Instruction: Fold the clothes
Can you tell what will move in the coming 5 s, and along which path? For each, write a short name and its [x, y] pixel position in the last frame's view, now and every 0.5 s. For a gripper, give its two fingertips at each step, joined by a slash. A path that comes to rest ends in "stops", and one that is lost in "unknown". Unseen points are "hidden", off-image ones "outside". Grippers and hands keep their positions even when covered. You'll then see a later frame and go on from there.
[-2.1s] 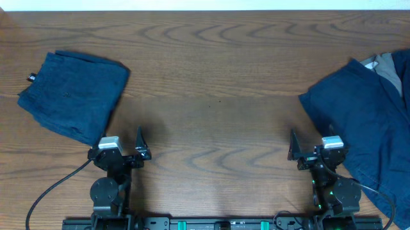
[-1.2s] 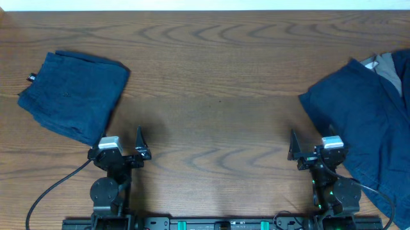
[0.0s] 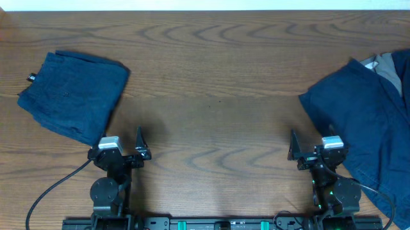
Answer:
navy blue shorts: [370, 125] [370, 125] [370, 125] [370, 125] [374, 121] [379, 118] [371, 112] [333, 102] [328, 103] stops
grey garment: [375, 118] [375, 118] [375, 118] [375, 118] [373, 118] [370, 118] [366, 119] [359, 121] stops
robot's left gripper: [105, 132]/[138, 128] [105, 132]/[138, 128] [113, 139]/[145, 135] [112, 133]/[144, 127] [120, 137]/[150, 130] [120, 137]/[150, 130] [120, 136]/[150, 129] [119, 131]/[150, 124] [133, 118]/[161, 112] [207, 125]/[232, 125] [259, 149]/[280, 145]
robot's right gripper: [292, 130]/[328, 126] [292, 130]/[328, 126] [293, 130]/[327, 128] [300, 111]/[333, 114] [306, 110]/[328, 113] [324, 111]/[324, 111] [349, 62]/[349, 62] [288, 30]/[298, 28] [306, 68]/[336, 76] [338, 100]/[371, 115] [336, 101]/[369, 116]

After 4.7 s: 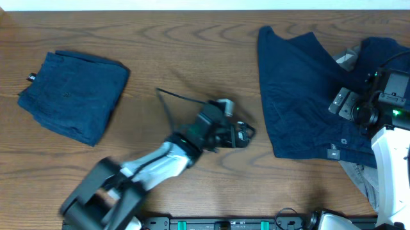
navy blue shorts: [328, 103] [328, 103] [328, 103] [325, 102] [275, 96] [245, 93] [245, 93] [234, 93] [215, 91] [209, 90] [213, 88]
grey garment: [359, 121] [359, 121] [359, 121] [357, 121] [347, 118] [341, 116] [341, 116] [341, 116] [341, 116] [341, 116] [350, 116]
robot's left gripper: [234, 132]/[257, 132] [265, 148]/[286, 143] [282, 150]/[286, 149] [264, 140]/[265, 140] [171, 84]/[171, 83] [158, 121]/[178, 106] [216, 156]/[240, 147] [223, 164]/[223, 163] [145, 131]/[146, 131] [153, 134]/[153, 133] [161, 138]/[162, 137]
robot's right gripper: [338, 101]/[370, 117] [336, 101]/[368, 116] [336, 100]/[368, 116] [336, 100]/[368, 116] [335, 100]/[368, 115] [336, 101]/[366, 116] [335, 102]/[366, 117] [338, 104]/[362, 115] [334, 107]/[335, 108] [294, 107]/[294, 107] [330, 97]/[335, 99]

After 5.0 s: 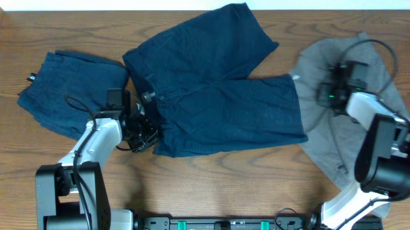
navy blue shorts: [213, 88] [215, 89] [215, 89] [215, 89] [215, 89] [215, 89] [215, 89] [215, 89] [213, 90] [223, 97] [229, 101]
grey garment: [350, 116] [383, 137] stops
robot's left gripper: [161, 138]/[162, 137] [159, 145]/[162, 142] [153, 152]/[168, 141] [155, 167]/[170, 153] [172, 158]/[182, 145] [174, 164]/[179, 158] [176, 163]/[176, 163] [176, 163]/[176, 163] [175, 166]/[176, 165] [190, 163]/[190, 163] [175, 146]/[176, 146]
robot's right gripper: [330, 97]/[335, 99] [391, 116]/[400, 124] [338, 100]/[353, 110] [301, 126]/[316, 137] [284, 132]/[299, 142] [311, 141]/[326, 155] [298, 143]/[315, 158] [285, 138]/[298, 152] [296, 140]/[296, 140] [336, 121]/[336, 121] [340, 95]/[340, 95]

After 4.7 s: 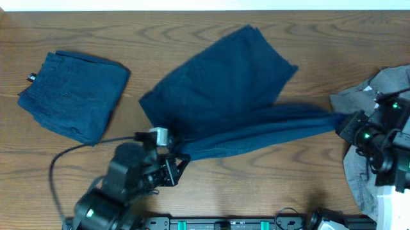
navy blue shorts: [229, 101] [229, 102] [229, 102] [224, 100] [220, 100] [218, 102] [215, 117] [210, 126] [207, 129] stops
robot's left gripper: [187, 157]/[188, 157] [168, 140]/[169, 140] [157, 119]/[158, 118] [142, 122]/[156, 102] [144, 137]/[161, 115] [163, 132]/[163, 132] [159, 142]/[160, 142] [157, 121]/[157, 121] stops
robot's right gripper: [346, 119]/[346, 119] [319, 75]/[319, 75] [282, 48]/[282, 48] [265, 53]/[281, 52] [252, 82]/[264, 81] [243, 94]/[247, 94] [218, 133]/[219, 132] [188, 148]/[191, 145] [249, 128]/[254, 127] [244, 101]/[258, 98] [252, 94]/[267, 95]

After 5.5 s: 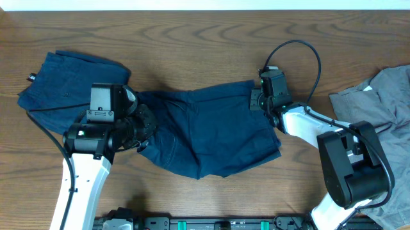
navy blue shorts: [208, 129] [209, 128] [211, 126] [214, 116] [210, 118] [209, 118] [206, 119] [197, 119] [203, 111] [212, 112] [221, 110]
robot's left gripper: [156, 123]/[156, 123] [156, 123]/[156, 123] [156, 123]/[156, 123] [154, 123]/[155, 122] [154, 123]/[155, 123] [154, 123]/[155, 123] [153, 122]/[154, 122] [158, 99]/[158, 99] [159, 100]/[160, 99] [180, 91]/[181, 91] [226, 96]/[226, 96]
robot's right gripper: [252, 93]/[261, 93] [258, 95]/[258, 95] [259, 68]/[259, 68] [249, 48]/[249, 48] [240, 62]/[240, 62] [243, 65]/[258, 62] [219, 124]/[220, 123] [181, 145]/[183, 143] [236, 120]/[242, 118] [252, 125]/[257, 124] [232, 141]/[236, 140]

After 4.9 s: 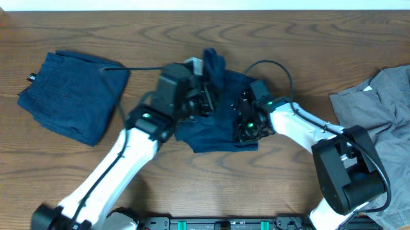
navy blue shorts: [221, 110] [224, 111] [225, 111] [226, 114] [234, 121] [241, 117] [247, 115] [249, 121] [251, 126] [249, 124] [241, 118]
robot's left gripper: [222, 93]/[222, 93] [232, 101]/[238, 99] [197, 101]/[207, 98] [186, 139]/[196, 137] [199, 163]/[216, 158] [189, 91]/[216, 94] [201, 116]/[209, 117] [204, 142]/[224, 137] [198, 121]/[221, 119] [225, 124]/[238, 124] [200, 98]/[201, 98]
robot's right gripper: [233, 140]/[238, 139] [240, 144]/[245, 144] [273, 95]/[281, 95] [235, 144]/[242, 143] [263, 112]/[274, 113] [256, 92]/[272, 91] [258, 104]/[276, 103] [277, 100]/[298, 101] [274, 108]/[295, 109] [269, 129]/[287, 130] [267, 128]/[287, 130]

